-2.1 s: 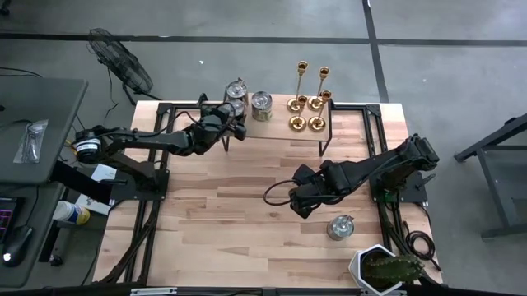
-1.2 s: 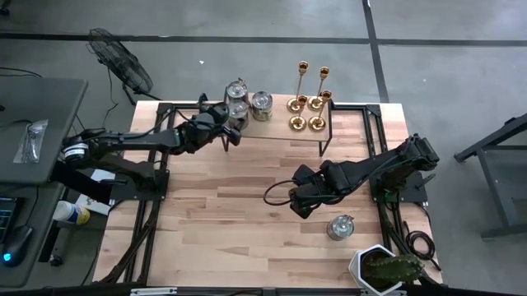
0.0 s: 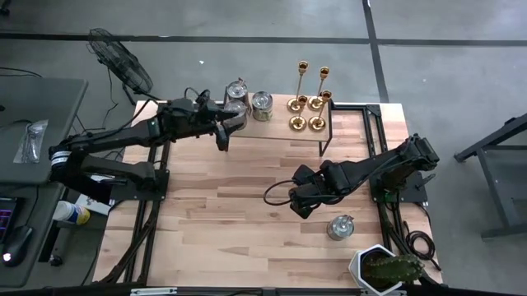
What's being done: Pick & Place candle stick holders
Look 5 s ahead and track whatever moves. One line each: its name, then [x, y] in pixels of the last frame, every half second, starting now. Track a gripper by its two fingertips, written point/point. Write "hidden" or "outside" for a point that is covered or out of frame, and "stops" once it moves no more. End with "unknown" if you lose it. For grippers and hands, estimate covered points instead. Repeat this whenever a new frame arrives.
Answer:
robot's left gripper: [238, 113]/[243, 122] [256, 122]/[257, 122] [264, 123]/[264, 123] [264, 116]/[264, 116] [264, 111]/[264, 111] [266, 112]/[266, 112] [268, 114]/[268, 115] [253, 118]/[254, 123] [243, 118]/[248, 140] [242, 120]/[247, 141] [240, 121]/[244, 142]
robot's right gripper: [308, 188]/[308, 188] [312, 189]/[312, 189] [318, 186]/[318, 186] [316, 186]/[316, 186] [317, 185]/[317, 185] [317, 185]/[317, 185] [329, 200]/[329, 200] [337, 210]/[342, 205] [339, 228]/[354, 212] [336, 233]/[355, 222] [334, 230]/[356, 226]

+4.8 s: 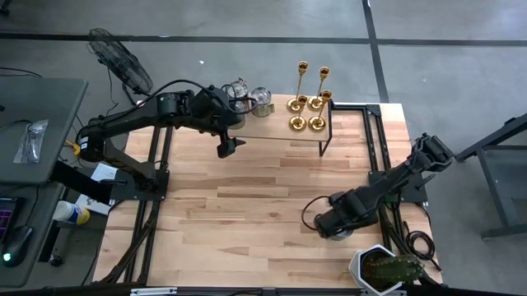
clear glass jar with lid: [340, 228] [340, 228] [340, 228] [340, 227] [340, 227] [340, 226] [335, 223] [325, 218] [315, 209] [313, 194] [312, 187]
robot's left gripper: [241, 121]/[245, 142] [238, 122]/[242, 143] [238, 123]/[241, 144] [237, 123]/[241, 144] [237, 122]/[241, 143] [237, 122]/[241, 143] [237, 122]/[241, 143] [238, 122]/[243, 143] [239, 122]/[243, 143] [249, 125]/[253, 145] [265, 138]/[267, 158]
robot's right gripper: [333, 231]/[355, 224] [332, 227]/[355, 226] [331, 226]/[354, 226] [330, 226]/[352, 227] [329, 227]/[349, 228] [330, 229]/[349, 228] [326, 227]/[345, 224] [317, 222]/[331, 214] [312, 213]/[323, 201] [316, 200]/[323, 184] [316, 193]/[320, 173]

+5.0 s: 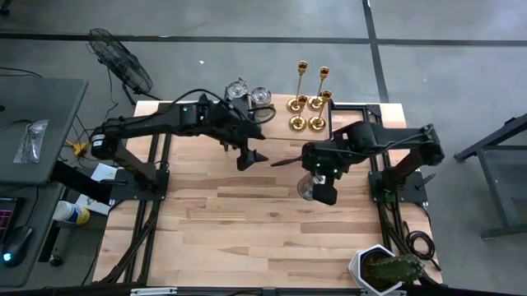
clear glass jar with lid: [312, 187] [306, 183] [302, 180] [300, 179] [299, 178] [298, 176] [296, 172] [293, 167] [291, 164] hidden hidden
robot's left gripper: [265, 138]/[267, 158] [281, 154]/[281, 174] [296, 165]/[295, 185] [299, 167]/[298, 187] [300, 172]/[297, 192] [301, 169]/[300, 192] [297, 161]/[300, 185] [294, 154]/[299, 178] [291, 153]/[296, 177] [293, 157]/[296, 181] [293, 158]/[296, 181]
robot's right gripper: [316, 193]/[320, 173] [310, 190]/[312, 169] [306, 187]/[309, 166] [302, 187]/[304, 166] [299, 186]/[302, 165] [298, 182]/[303, 162] [295, 176]/[303, 157] [287, 168]/[298, 152] [283, 163]/[296, 149] stops

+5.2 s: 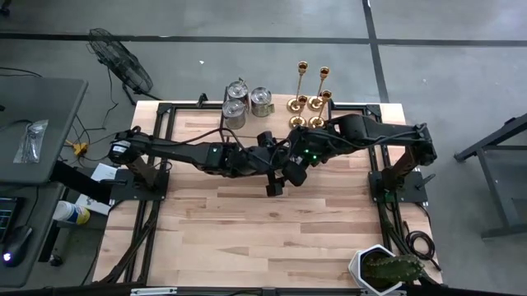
clear glass jar with lid: hidden hidden [292, 167] [288, 155] [287, 139] [277, 133] [269, 129] [267, 126] [264, 122] [264, 120] [263, 118]
robot's left gripper: [292, 158]/[296, 181] [292, 157]/[296, 180] [287, 159]/[290, 181] [280, 144]/[290, 164] [278, 130]/[290, 148] [272, 121]/[285, 138] [256, 118]/[272, 130] [258, 113]/[275, 123] [257, 113]/[273, 122] [256, 112]/[273, 120] [255, 110]/[272, 118]
robot's right gripper: [283, 164]/[296, 149] [283, 165]/[296, 149] [288, 160]/[301, 144] [306, 150]/[320, 136] [326, 153]/[342, 137] [329, 170]/[344, 157] [328, 174]/[342, 161] stops

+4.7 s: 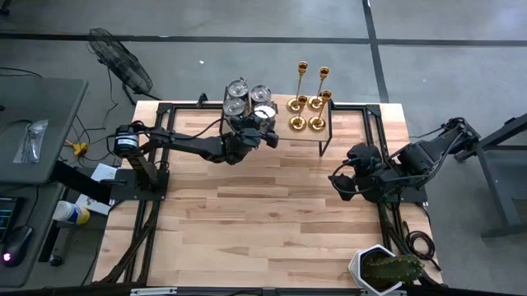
robot's left gripper: [257, 113]/[274, 120] [255, 110]/[272, 117] [255, 111]/[274, 119] [259, 111]/[277, 122] [254, 109]/[274, 119] [255, 102]/[275, 112] [267, 89]/[285, 105] [242, 97]/[256, 116] [210, 109]/[223, 126] [197, 126]/[205, 140] [193, 131]/[200, 143]
robot's right gripper: [329, 177]/[342, 163] [329, 178]/[342, 163] [329, 178]/[342, 163] [329, 179]/[342, 165] [330, 180]/[342, 165] [329, 180]/[342, 165] [330, 181]/[342, 166] [331, 172]/[342, 152] [327, 168]/[338, 156] [326, 168]/[322, 156] [335, 160]/[330, 149]

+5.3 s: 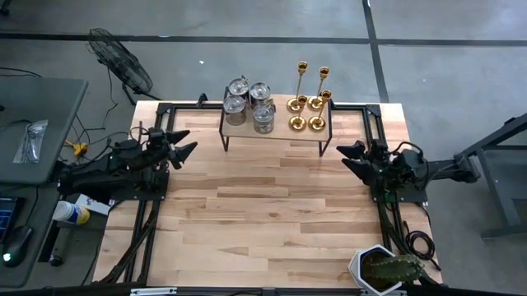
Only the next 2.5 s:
robot's left gripper: [190, 131]/[198, 143] [202, 142]/[207, 153] [205, 144]/[210, 156] stops

